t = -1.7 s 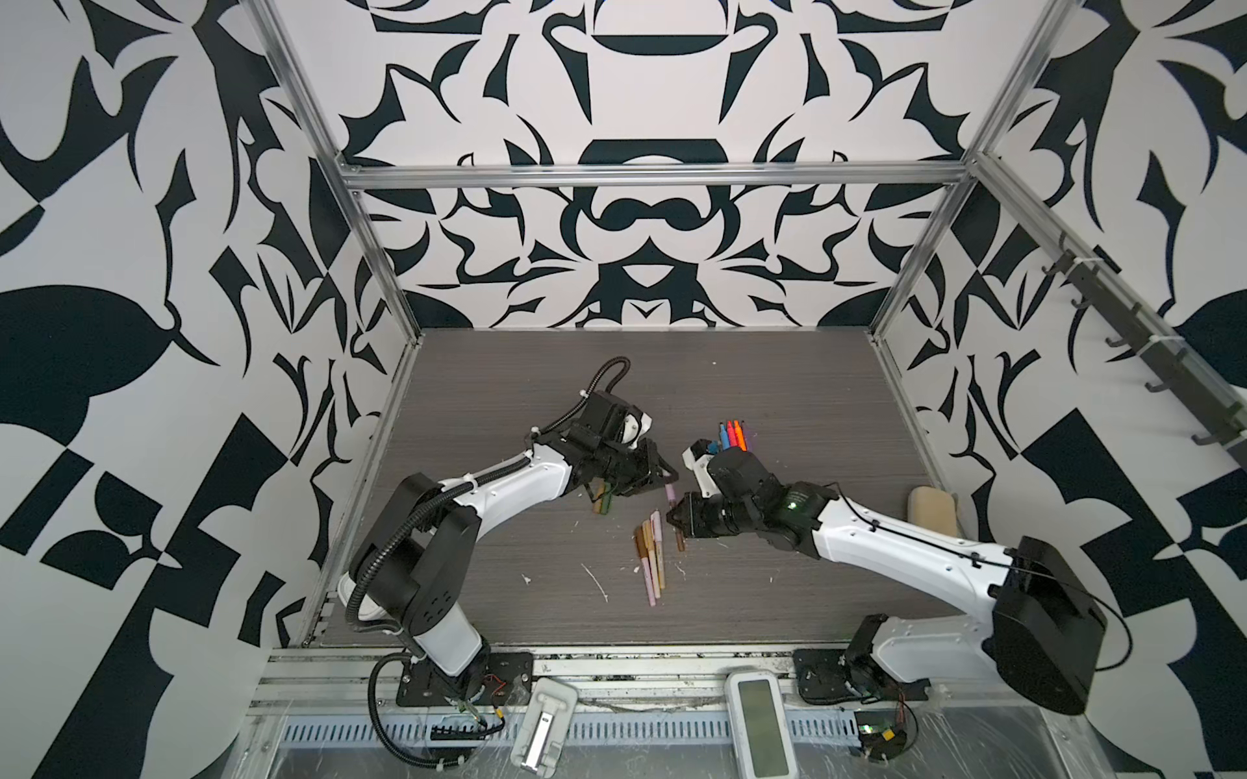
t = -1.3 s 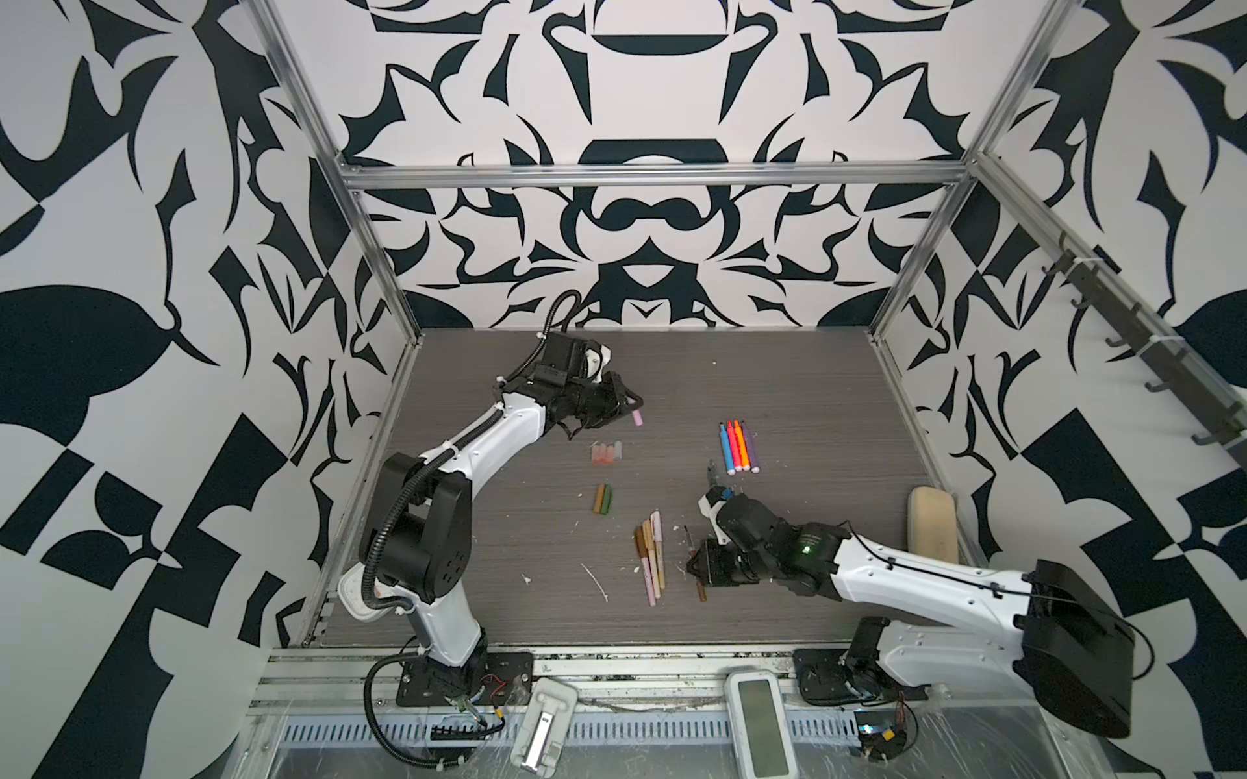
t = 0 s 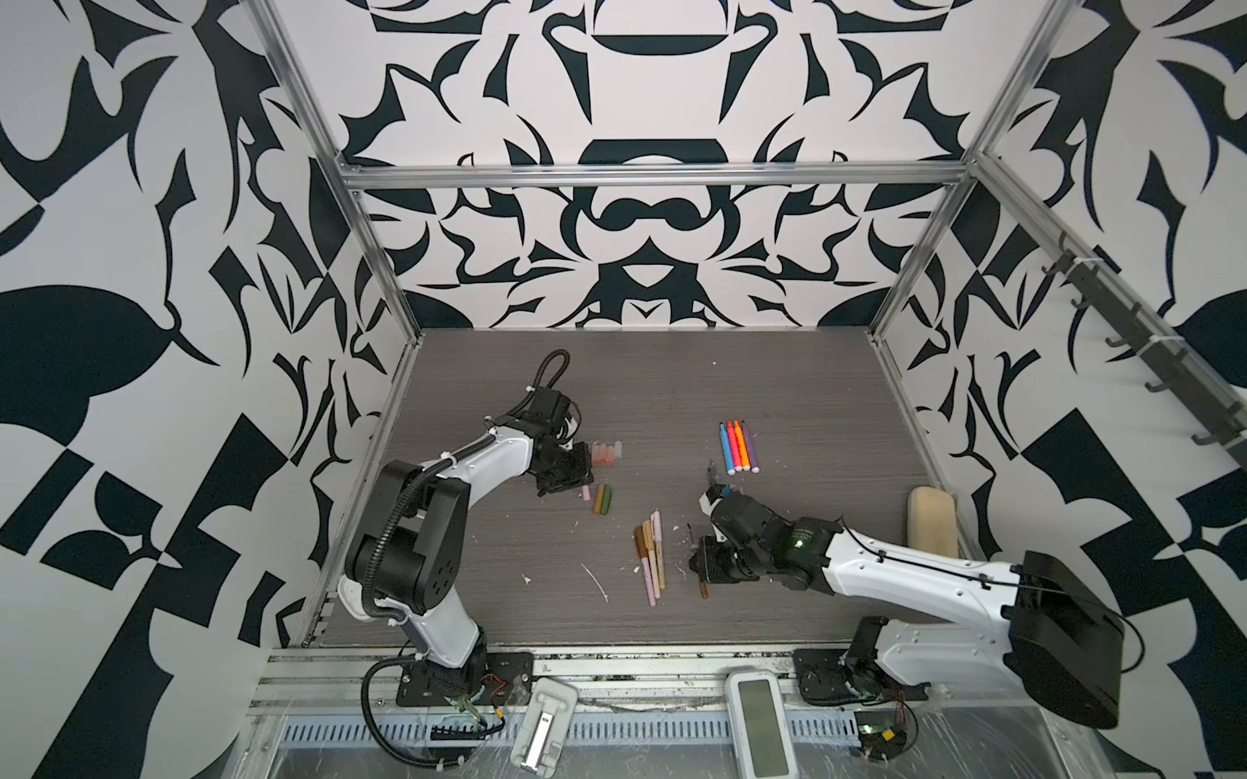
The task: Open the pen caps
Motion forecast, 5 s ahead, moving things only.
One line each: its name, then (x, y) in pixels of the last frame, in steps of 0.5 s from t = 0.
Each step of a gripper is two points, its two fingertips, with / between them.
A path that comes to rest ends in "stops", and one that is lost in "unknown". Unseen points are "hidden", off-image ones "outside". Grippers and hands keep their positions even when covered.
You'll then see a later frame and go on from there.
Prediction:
brown pen body: (701, 563) (700, 562) (698, 561) (698, 561) (698, 561) (698, 561) (698, 561) (698, 561) (698, 559) (702, 551) (715, 522)
robot's right gripper: (691, 566)/(694, 566) (687, 563)/(691, 563) (685, 561)/(689, 561) (685, 561)/(689, 561) (685, 561)/(689, 561) (686, 561)/(689, 561) (686, 561)/(689, 561) (686, 561)/(689, 561) (686, 561)/(689, 561) (697, 550)/(700, 550) (710, 525)/(714, 525)

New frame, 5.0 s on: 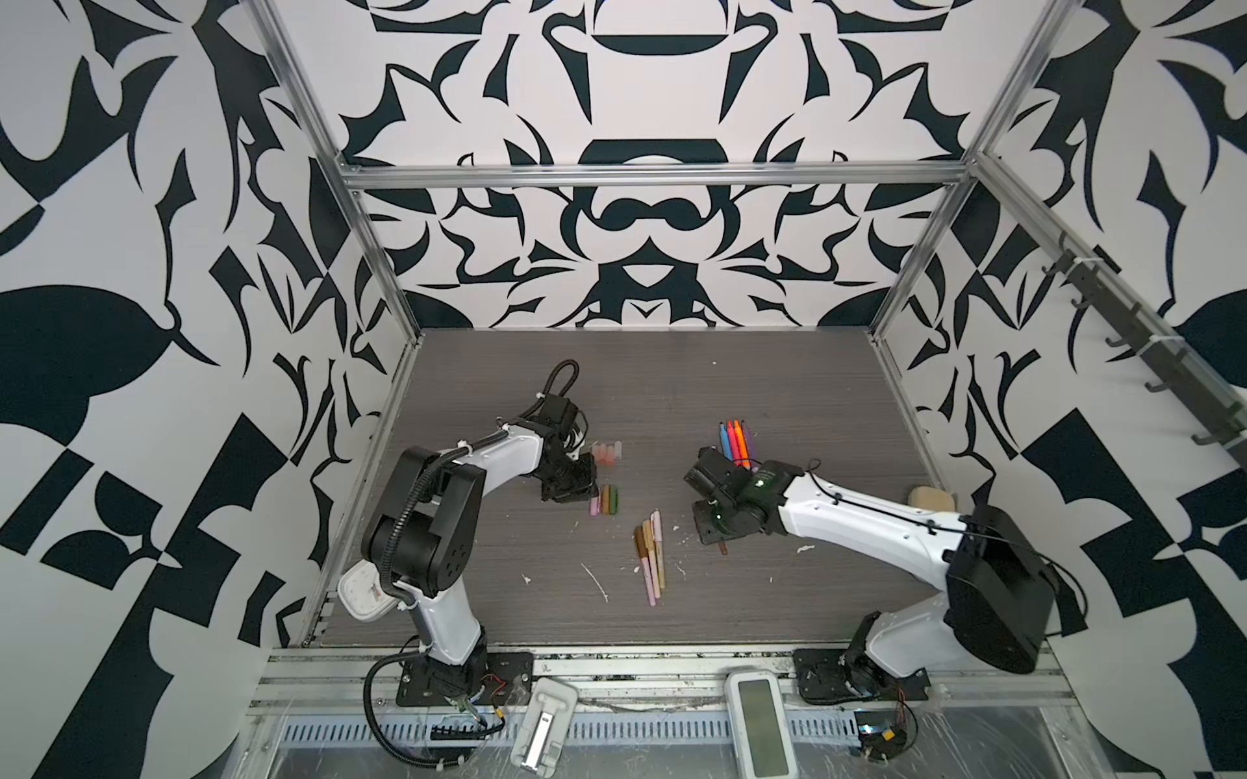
brown pen body: (715, 522) (713, 511) (712, 502) (716, 498) (719, 497) (721, 497) (721, 497) (721, 497) (721, 497) (721, 497) hidden
pale pink pen cap: (657, 526) (657, 526) (657, 526) (657, 526) (657, 526) (657, 526) (657, 526) hidden hidden hidden (670, 497)
tan pen body: (661, 557) (661, 557) (661, 557) (661, 557) (661, 557) (661, 557) (661, 557) hidden hidden hidden (680, 530)
robot's left gripper: (589, 497)/(599, 494) (584, 481)/(595, 479) (583, 482)/(594, 479) (583, 482)/(594, 479) (583, 482)/(594, 479) (588, 479)/(600, 475) (595, 472)/(606, 468) (595, 476)/(605, 472) (595, 476)/(605, 472) (596, 477)/(607, 472) (608, 480)/(620, 475)
robot's right gripper: (710, 525)/(714, 525) (701, 501)/(705, 500) (706, 505)/(710, 504) (703, 500)/(710, 497) (700, 500)/(714, 494) (698, 508)/(712, 504) (673, 568)/(684, 565) (657, 574)/(667, 571) (674, 569)/(683, 567) (677, 567)/(682, 566) (690, 543)/(694, 543)

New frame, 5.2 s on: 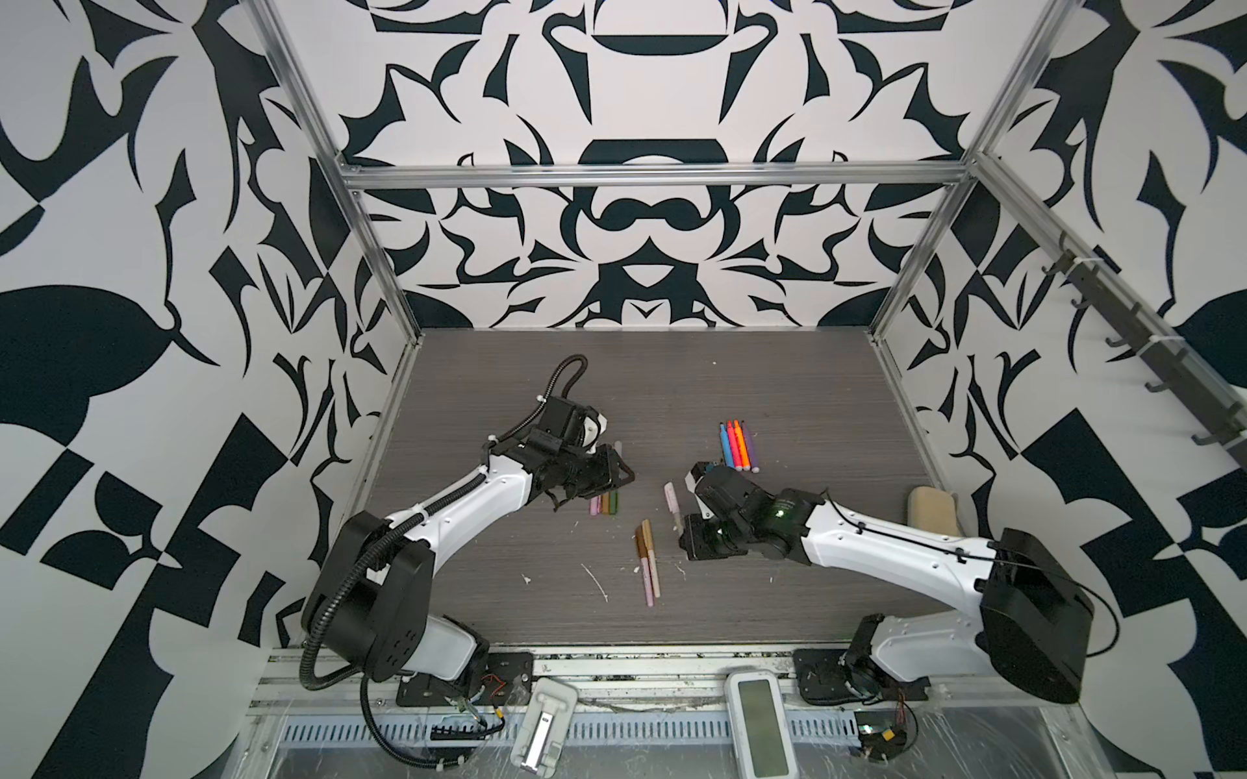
pale pink pen cap: (670, 497) (661, 501) (661, 499) (664, 497) (666, 497) (661, 487) (666, 493) (616, 427) (592, 460) (579, 485) (579, 497)
tan pen body: (680, 530) (670, 530) (670, 528) (672, 526) (674, 526) (666, 514) (674, 518) (698, 569) stops
robot's left gripper: (622, 483)/(635, 478) (650, 494)/(663, 489) (663, 496)/(671, 492) (667, 494)/(671, 492) (668, 493)/(672, 490) (660, 476)/(665, 473) (663, 482)/(667, 479) (616, 423)/(620, 421) (593, 457)/(598, 455) (577, 480)/(582, 478) (579, 492)/(584, 490)
robot's right gripper: (680, 544)/(684, 544) (672, 544)/(675, 544) (669, 540)/(673, 540) (669, 534)/(681, 534) (667, 522)/(671, 522) (661, 514)/(664, 514) (668, 519)/(671, 519) (691, 567)/(693, 567) stops

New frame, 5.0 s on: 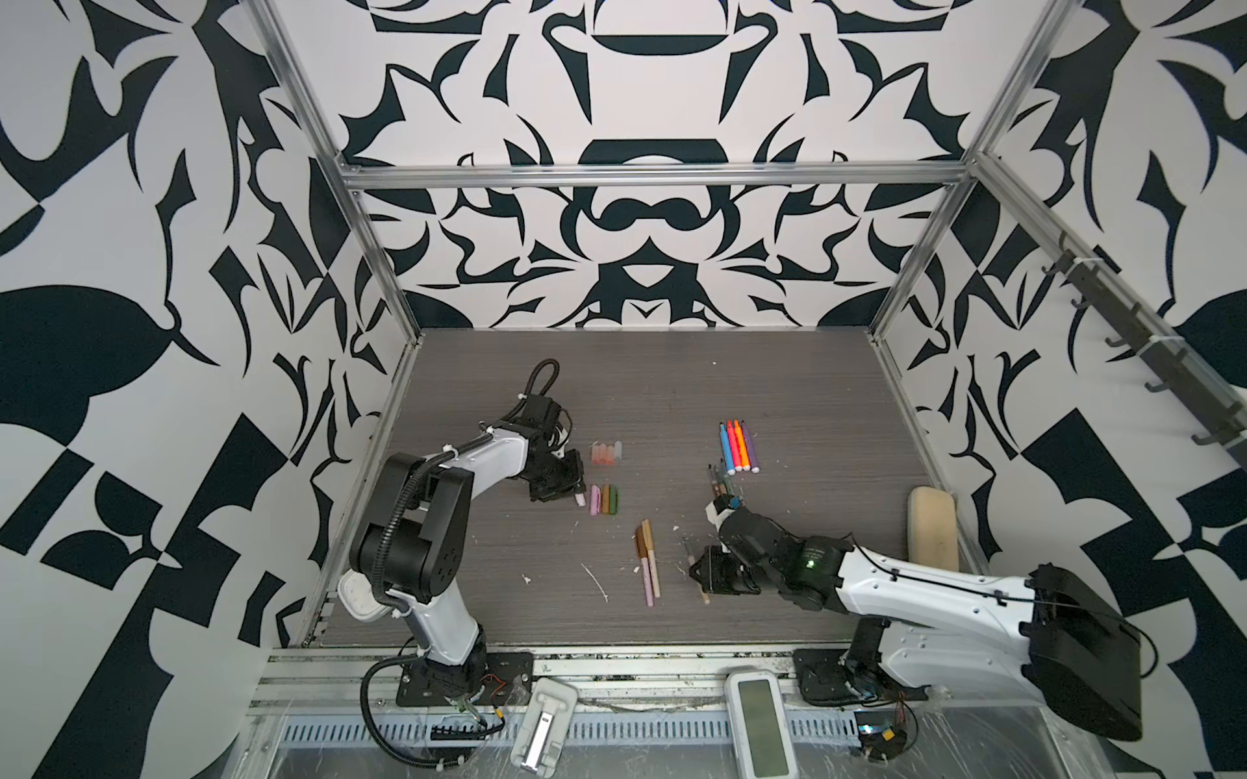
tan pen body: (698, 573) (696, 571) (694, 569) (694, 567) (694, 567) (694, 567) (694, 567) (694, 567) (696, 567) (697, 532) (701, 509)
robot's right gripper: (691, 573)/(694, 573) (690, 573)/(693, 573) (688, 570)/(691, 571) (686, 568)/(689, 568) (686, 567)/(689, 567) (686, 569)/(690, 569) (686, 568)/(690, 569) (686, 568)/(689, 568) (687, 568)/(691, 568) (690, 546)/(693, 546) (701, 509)/(704, 509)

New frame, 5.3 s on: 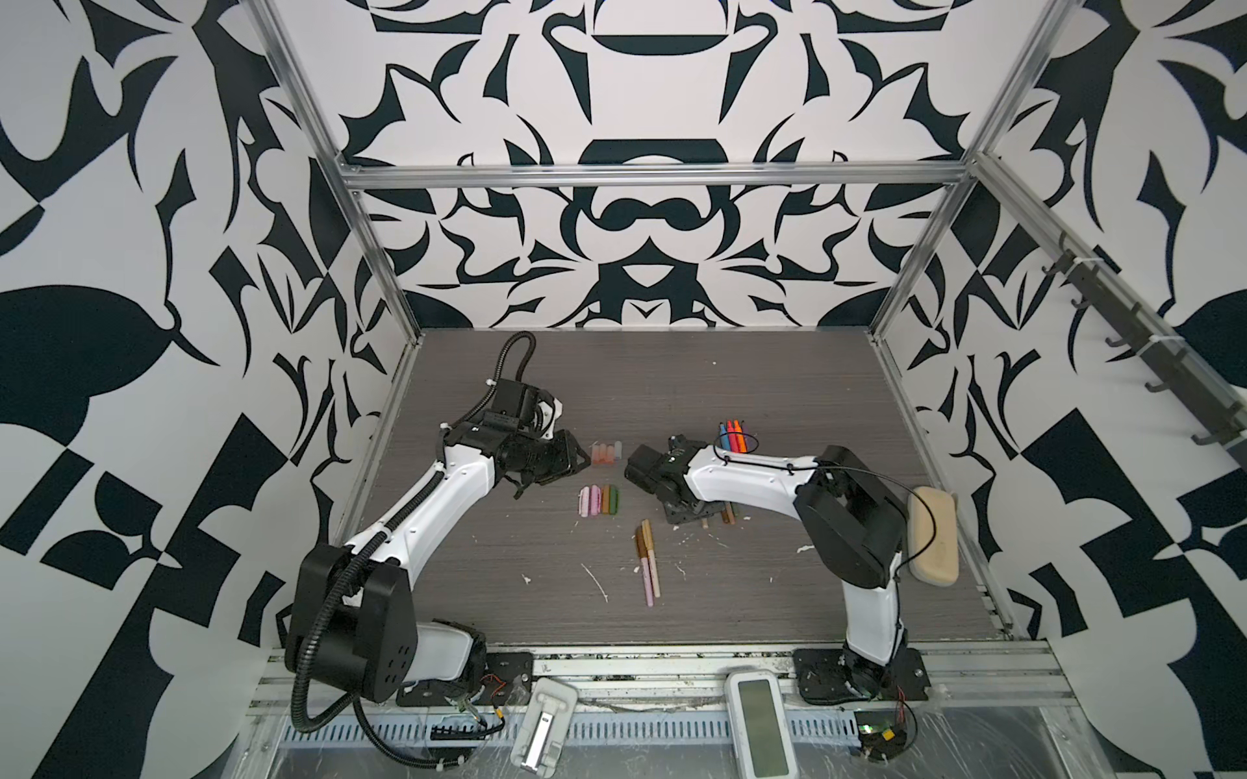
robot's left gripper: (575, 467)/(589, 462) (570, 465)/(584, 460) (558, 486)/(573, 479) (550, 496)/(566, 489) (537, 496)/(557, 489) (529, 499)/(550, 491) (525, 498)/(547, 490) (522, 497)/(543, 488) (515, 496)/(536, 490) (531, 488)/(551, 481) (542, 464)/(561, 455)
robot's right gripper: (699, 505)/(702, 504) (698, 505)/(712, 500) (703, 516)/(708, 515) (708, 526)/(713, 525) (696, 513)/(703, 511) (696, 500)/(703, 498) (699, 494)/(707, 492) (694, 496)/(703, 494) (666, 536)/(676, 532) (659, 583)/(670, 578) (654, 606)/(665, 601)

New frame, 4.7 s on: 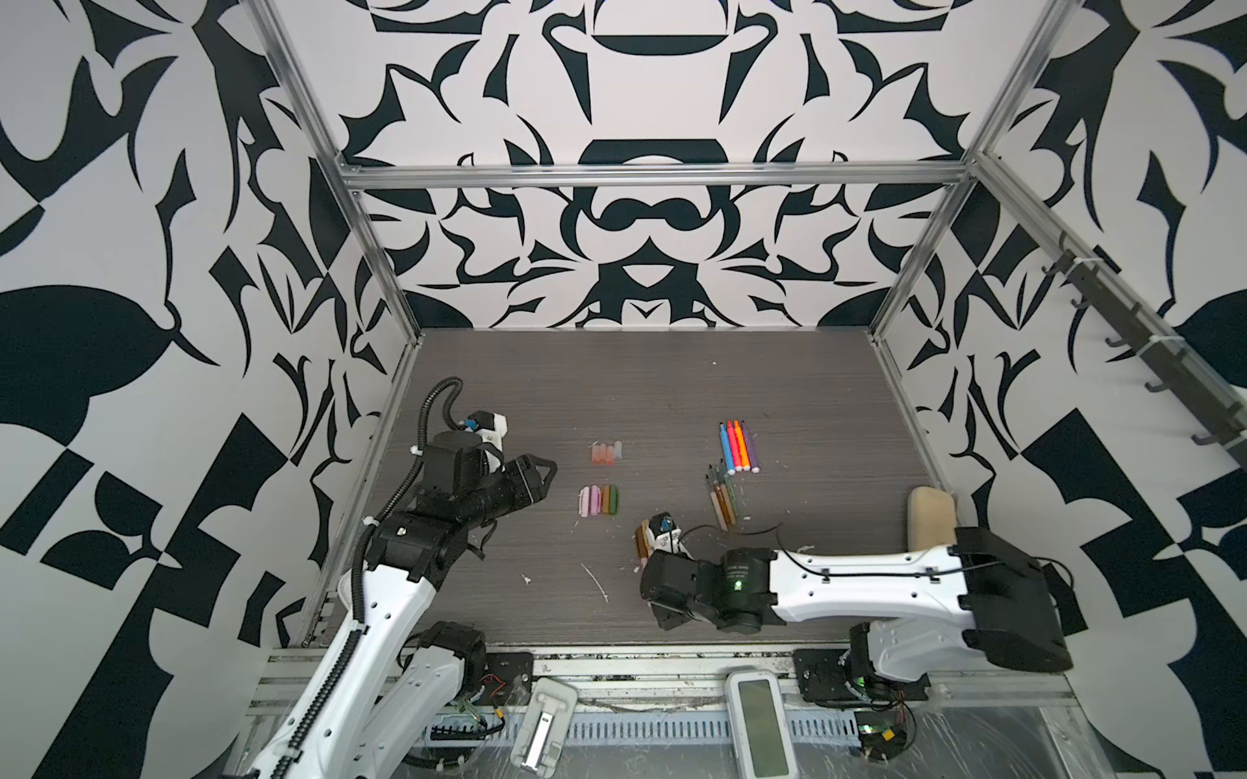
cream pen with ochre cap: (653, 559) (653, 559) (653, 559) hidden hidden (647, 485) (634, 477) (624, 471) stops
robot's left gripper: (536, 475)/(556, 467) (544, 459)/(563, 450) (551, 456)/(570, 448) (554, 456)/(573, 448) (573, 468)/(588, 455) (601, 480)/(619, 463) (624, 463)/(633, 455) (630, 451)/(634, 447) (645, 460)/(650, 457) (641, 458)/(646, 455) (623, 451)/(627, 447)
robot's right gripper: (655, 595)/(666, 590) (653, 601)/(665, 597) (658, 588)/(669, 584) (659, 589)/(669, 586) (682, 561)/(685, 561) (655, 515)/(657, 514) (633, 506)/(635, 506) (631, 493)/(640, 494) (638, 491)/(648, 490) (638, 495)/(640, 495) (626, 484)/(628, 484)

